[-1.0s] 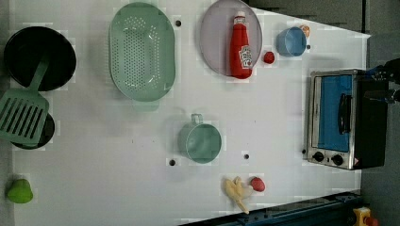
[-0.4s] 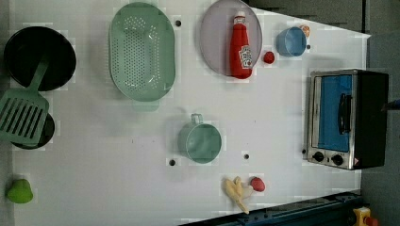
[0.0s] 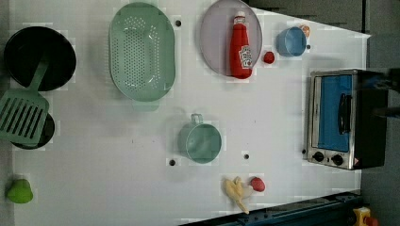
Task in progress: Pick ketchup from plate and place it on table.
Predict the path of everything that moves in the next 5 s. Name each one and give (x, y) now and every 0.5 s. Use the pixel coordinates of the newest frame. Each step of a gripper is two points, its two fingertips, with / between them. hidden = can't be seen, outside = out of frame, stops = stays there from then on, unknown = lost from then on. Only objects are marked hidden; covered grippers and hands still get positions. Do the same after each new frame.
red ketchup bottle: (241, 49) (241, 49) (241, 49) (241, 48) (240, 45) (249, 44) (286, 43) (335, 66) (324, 99) (289, 106) (271, 111)
black two-finger gripper: (358, 86)/(374, 112) (273, 86)/(296, 96) (250, 68)/(271, 74) (239, 55)/(254, 56) (232, 55)/(245, 56) (239, 55)/(252, 56) (275, 55)/(287, 57) (324, 76)/(335, 78) (312, 107)/(324, 109) (280, 114)/(291, 115) (269, 114)/(282, 116)

